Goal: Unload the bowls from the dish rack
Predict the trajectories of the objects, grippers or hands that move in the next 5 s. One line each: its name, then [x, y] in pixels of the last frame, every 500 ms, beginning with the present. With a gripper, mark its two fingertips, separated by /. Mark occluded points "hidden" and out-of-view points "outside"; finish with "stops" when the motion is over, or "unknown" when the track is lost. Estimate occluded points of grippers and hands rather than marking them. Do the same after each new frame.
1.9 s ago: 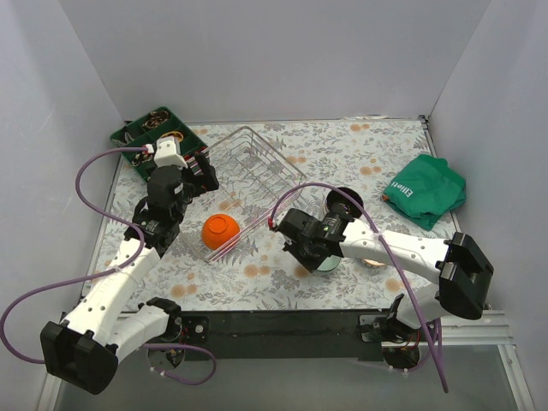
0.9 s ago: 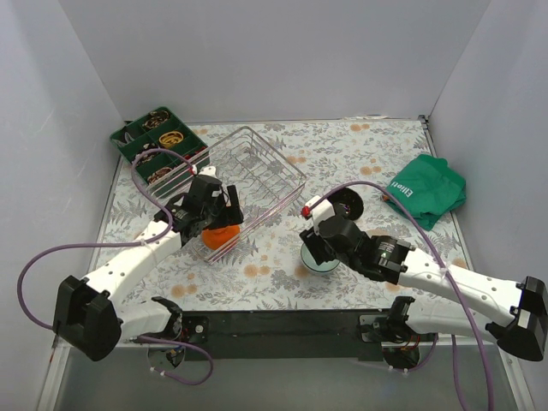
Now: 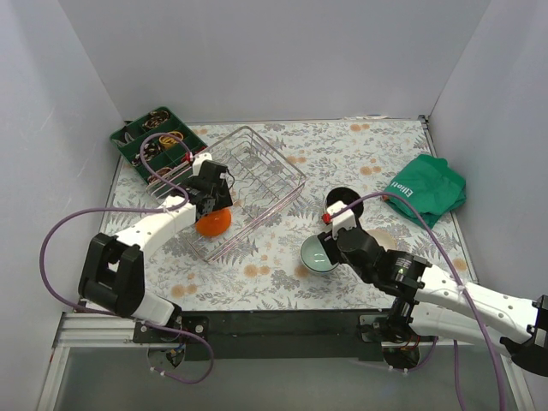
orange bowl with white interior: [213, 220] [200, 203] [196, 199] [194, 197] [191, 193] [193, 194] [195, 196] [195, 190] [209, 180] [234, 177] [250, 177]
robot's left gripper: [206, 204]/[223, 200] [191, 188]/[208, 183] [176, 186]/[201, 180] [184, 190]/[212, 189] [185, 194]/[211, 201] [185, 194]/[209, 202] [193, 196]/[211, 203] [195, 190]/[214, 194] [195, 177]/[215, 174] [221, 178]/[238, 174] [240, 182]/[253, 179]
robot's right gripper: [326, 241]/[343, 231] [328, 240]/[345, 230] [328, 239]/[345, 229] [327, 240]/[344, 230] [327, 240]/[344, 230] [326, 240]/[343, 230] [327, 240]/[343, 229] [321, 241]/[337, 230] [298, 239]/[315, 224] [266, 223]/[282, 203] [250, 206]/[263, 185]

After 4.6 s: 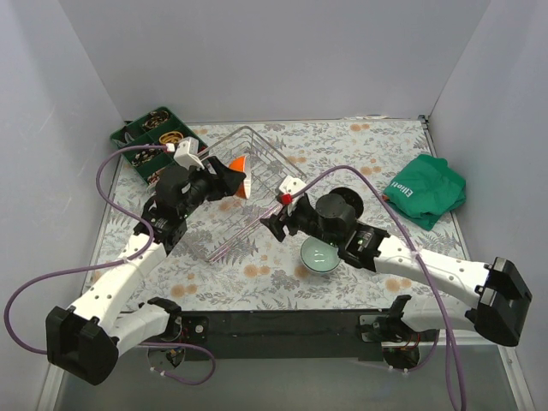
orange bowl with white interior: [241, 176] [253, 178] [260, 180] [281, 205] hidden [322, 252] stops
robot's left gripper: [228, 177]/[244, 174] [242, 181]/[254, 178] [244, 180]/[256, 178] [216, 173]/[241, 169] [184, 170]/[214, 162] [182, 169]/[213, 162] [181, 170]/[212, 162] [176, 181]/[208, 174] [148, 208]/[180, 199] [113, 232]/[141, 224] [113, 233]/[141, 224]
robot's right gripper: [260, 218]/[275, 197] [246, 203]/[257, 184] [250, 195]/[250, 195] [275, 216]/[275, 216] [299, 255]/[299, 255] [312, 264]/[312, 264] [305, 269]/[315, 253] [296, 215]/[319, 198] [386, 181]/[422, 183] [408, 210]/[444, 214] [396, 215]/[430, 217]

